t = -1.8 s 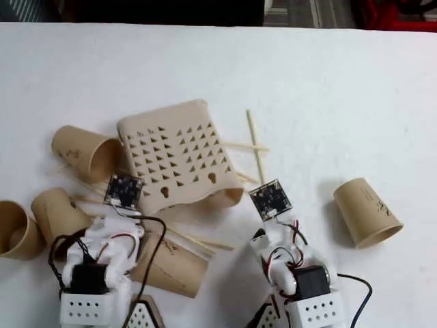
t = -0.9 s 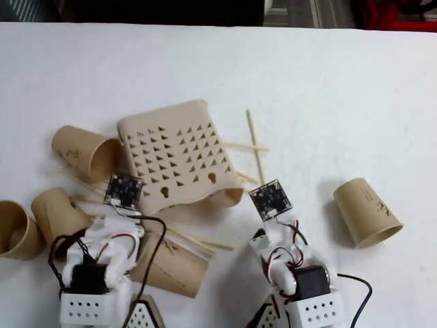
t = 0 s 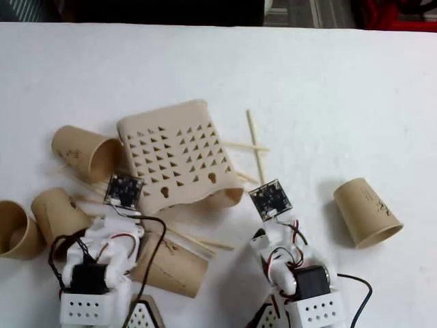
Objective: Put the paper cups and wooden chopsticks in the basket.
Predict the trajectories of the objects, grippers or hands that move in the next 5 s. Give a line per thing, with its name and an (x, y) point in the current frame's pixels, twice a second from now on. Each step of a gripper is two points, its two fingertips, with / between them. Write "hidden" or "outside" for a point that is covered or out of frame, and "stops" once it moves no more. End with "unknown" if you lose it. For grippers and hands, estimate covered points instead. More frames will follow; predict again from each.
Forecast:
beige perforated basket: (180, 157) (180, 157) (180, 157) (180, 157) (180, 157) (175, 155) (177, 155) (184, 139) (192, 111) (197, 95) (201, 89)
right gripper: (262, 230)/(268, 228) (260, 231)/(266, 228) (274, 218)/(281, 216) (256, 207)/(278, 188) (235, 203)/(258, 177) (222, 194)/(242, 171) (225, 170)/(236, 160) (233, 141)/(240, 137) (242, 114)/(249, 112) (245, 94)/(252, 93) (246, 82)/(255, 81)

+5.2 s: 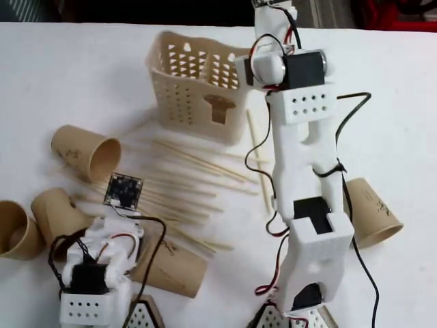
brown paper cup: (367, 213) (367, 213) (367, 213) (367, 213) (367, 213) (368, 209) (369, 208) (372, 205) (377, 199) (367, 185) (313, 103)
right gripper: (247, 79)/(257, 77) (269, 86)/(288, 83) (320, 132)/(341, 132) (353, 182)/(374, 182) (362, 210)/(385, 205) (364, 220)/(384, 209) (367, 221)/(381, 212) (373, 216)/(380, 211) (375, 211)/(382, 206) (365, 191)/(372, 187) (318, 107)/(326, 102)

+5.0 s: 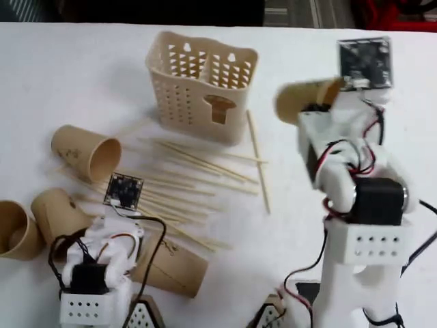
brown paper cup: (313, 103) (258, 46) (246, 50) (234, 59) (235, 61) (237, 60) (238, 57) (232, 65) (227, 74) stops
left gripper: (131, 231)/(126, 230) (131, 231)/(126, 230) (131, 231)/(126, 230) (131, 231)/(126, 230) (131, 231)/(126, 230) (131, 231)/(126, 230) (131, 231)/(126, 230) (131, 231)/(126, 230) (131, 231)/(126, 230) (113, 216)/(108, 215) (83, 190)/(78, 190)
right gripper: (318, 107)/(326, 102) (263, 52)/(272, 51) (243, 59)/(251, 55) (237, 62)/(268, 36) (225, 63)/(242, 51) (219, 54)/(239, 48) (222, 64)/(235, 57) (222, 72)/(243, 47) (214, 99)/(241, 67) (226, 134)/(247, 112) (253, 167)/(266, 157)

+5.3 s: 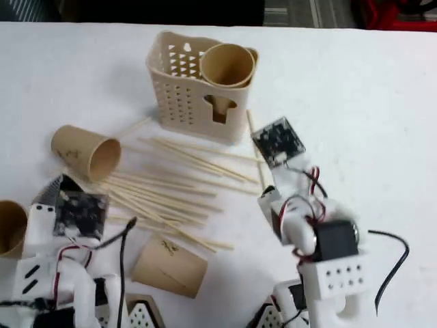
brown paper cup: (87, 153) (87, 153) (87, 153) (86, 149) (91, 134) (100, 97) (159, 69) (225, 64) (238, 69) (233, 68) (228, 70)
left gripper: (65, 175)/(61, 176) (73, 180)/(47, 174) (87, 170)/(56, 153) (92, 157)/(75, 147) (95, 143)/(88, 140) (99, 120)/(94, 117) (149, 97)/(143, 93) (208, 85)/(202, 81) (222, 78)/(216, 74) (216, 67)/(206, 62) (211, 67)/(191, 58)
right gripper: (269, 187)/(277, 184) (265, 191)/(271, 189) (264, 192)/(270, 190) (264, 193)/(270, 190) (264, 193)/(270, 190) (268, 192)/(274, 189) stops

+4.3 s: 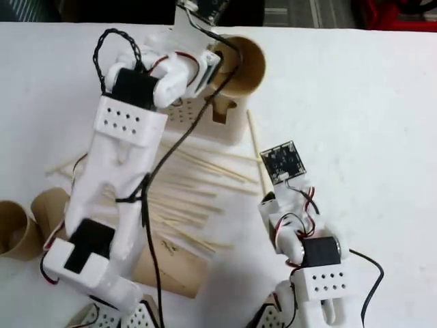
brown paper cup: (234, 67) (230, 69) (226, 71) stops
brown paper cup: (13, 230) (13, 230) (13, 230) (13, 230) (13, 230) hidden hidden hidden (46, 109) (121, 55) (183, 48)
left gripper: (218, 67)/(212, 64) (213, 67)/(197, 59) (208, 68)/(182, 55) (117, 113)/(85, 96) (54, 180)/(17, 168) (43, 199)/(17, 191) (33, 218)/(17, 213) (28, 193)/(21, 191) (69, 124)/(62, 121) (144, 78)/(137, 75) (203, 71)/(196, 67)

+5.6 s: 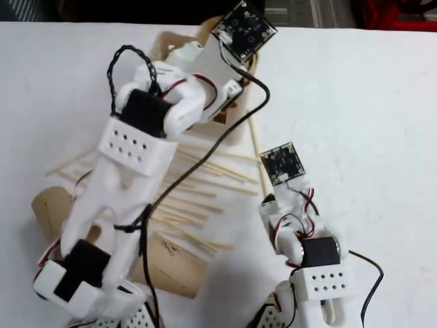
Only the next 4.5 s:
brown paper cup: (224, 52) (225, 58) (226, 63) stops
brown paper cup: (66, 223) (66, 223) (66, 223) (65, 219) (62, 213) (60, 206) (37, 215) (8, 228) stops
left gripper: (231, 76)/(197, 49) (185, 107)/(149, 76) (139, 138)/(101, 103) (111, 168)/(73, 134) (94, 197)/(60, 168) (78, 225)/(47, 202) (56, 245)/(30, 227) (33, 263)/(12, 251) (21, 260)/(4, 253) (11, 252)/(1, 244)

